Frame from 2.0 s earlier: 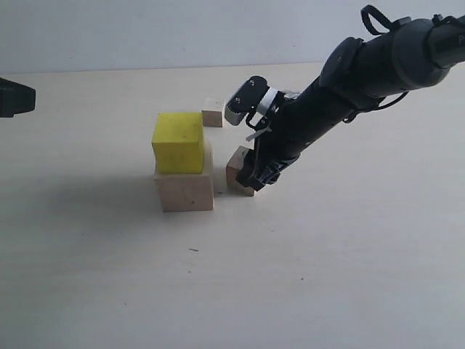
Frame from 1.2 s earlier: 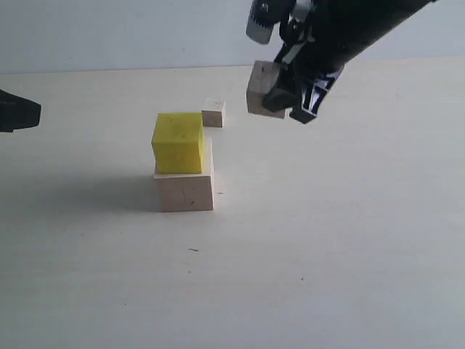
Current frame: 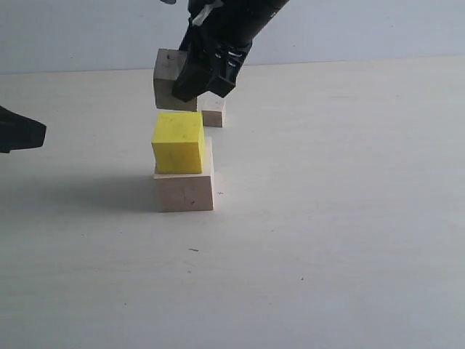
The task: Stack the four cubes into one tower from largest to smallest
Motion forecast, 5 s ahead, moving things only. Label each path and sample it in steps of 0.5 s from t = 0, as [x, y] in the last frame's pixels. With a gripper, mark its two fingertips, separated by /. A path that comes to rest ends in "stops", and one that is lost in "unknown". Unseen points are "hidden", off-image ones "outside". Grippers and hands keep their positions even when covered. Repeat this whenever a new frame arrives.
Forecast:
medium wooden cube: [176, 80] [174, 90] [174, 96] [174, 101] [174, 105] stops
robot's right gripper: [177, 97]/[181, 65] [176, 105]/[179, 76] [175, 113]/[179, 84] [176, 118]/[181, 90] stops

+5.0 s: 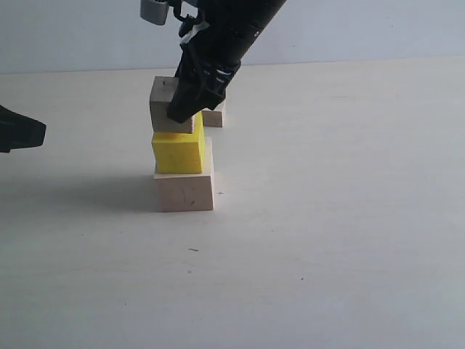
robot's left gripper: [42, 135]/[43, 135] [42, 135]/[43, 135] [42, 135]/[43, 135] [42, 135]/[43, 135] [42, 135]/[43, 135] [42, 135]/[43, 135] [42, 135]/[43, 135] [42, 135]/[43, 135] [42, 135]/[43, 135] [42, 135]/[43, 135] [44, 146]/[44, 146]
robot's right gripper: [173, 119]/[178, 91] [173, 119]/[178, 91] [172, 122]/[177, 95] [171, 122]/[177, 94] [170, 123]/[177, 93] [172, 124]/[178, 93] [166, 101]/[174, 70] [194, 50]/[209, 15] outside [275, 34]/[275, 34] [241, 106]/[249, 86]

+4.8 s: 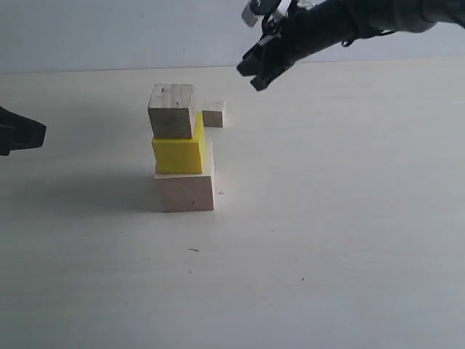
small wooden cube: [214, 113] [214, 113] [214, 113] [214, 113] [214, 113] [219, 111] [226, 110] [245, 112] [283, 121] [321, 129] [329, 152]
robot's left gripper: [42, 136]/[43, 136] [45, 150]/[45, 151] [43, 152]/[43, 152] [43, 152]/[43, 152] [42, 152]/[43, 152] [42, 153]/[42, 153] [41, 153]/[42, 153] [41, 153]/[42, 153] [42, 148]/[43, 148] [47, 130]/[48, 131] [46, 119]/[47, 119]
robot's right gripper: [242, 74]/[249, 63] [238, 102]/[247, 80] [232, 100]/[243, 82] [227, 102]/[243, 78] [214, 120]/[227, 95] [215, 120]/[229, 95] [216, 122]/[226, 105] [239, 93]/[253, 79] [270, 99]/[290, 85] [314, 126]/[342, 116] [339, 166]/[371, 157]

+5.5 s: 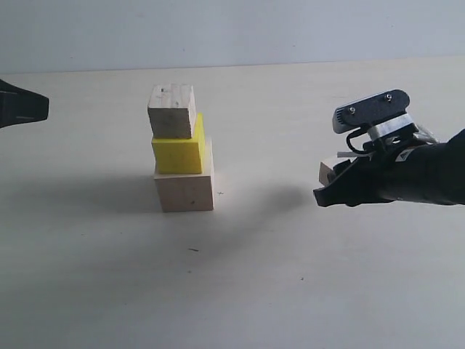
small wooden cube: [336, 175] [336, 190] [337, 202] stops
robot's right gripper: [330, 181]/[359, 169] [330, 198]/[358, 186] [326, 205]/[361, 192] [312, 196]/[348, 182] [344, 153]/[385, 144] [326, 186]/[366, 182] [317, 186]/[355, 182] [312, 205]/[347, 194] [312, 200]/[348, 190] [313, 203]/[347, 193] [316, 202]/[343, 194]

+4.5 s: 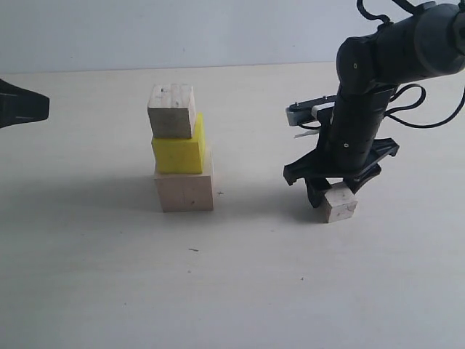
small wooden cube: [337, 203] [338, 203] [349, 169] [339, 116] [299, 41] [245, 33] [212, 48] [185, 67] [163, 72] stops
robot's left gripper: [47, 108]/[47, 108] [47, 108]/[47, 108] [47, 108]/[47, 108] [49, 115]/[50, 115] [49, 116]/[50, 116] [52, 127]/[53, 127] stops
robot's right gripper: [313, 203]/[347, 193] [316, 202]/[343, 194] [326, 168]/[353, 157] [324, 101]/[342, 86] [284, 38]/[302, 22] [242, 13]/outside [157, 50]/[165, 30] [157, 73]/[165, 54] [142, 67]/[149, 47] [145, 77]/[151, 55] [145, 75]/[151, 53]

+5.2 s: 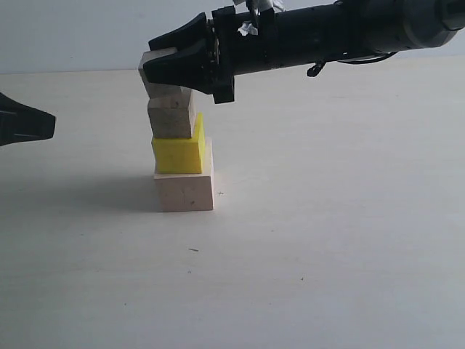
small wooden cube: [161, 73] [162, 78] [166, 78] [167, 79] stops
robot's left gripper: [52, 127]/[53, 127] [52, 127]/[53, 127] [52, 127]/[53, 127] [52, 127]/[53, 127] [52, 127]/[53, 127] [52, 127]/[53, 127] [53, 129]/[53, 129] [46, 107]/[46, 107] outside outside outside
robot's right gripper: [145, 75]/[151, 53] [146, 79]/[152, 59] [150, 80]/[156, 60] [150, 80]/[156, 60] [151, 85]/[157, 61] [149, 87]/[158, 55] [140, 32]/outside outside outside outside outside

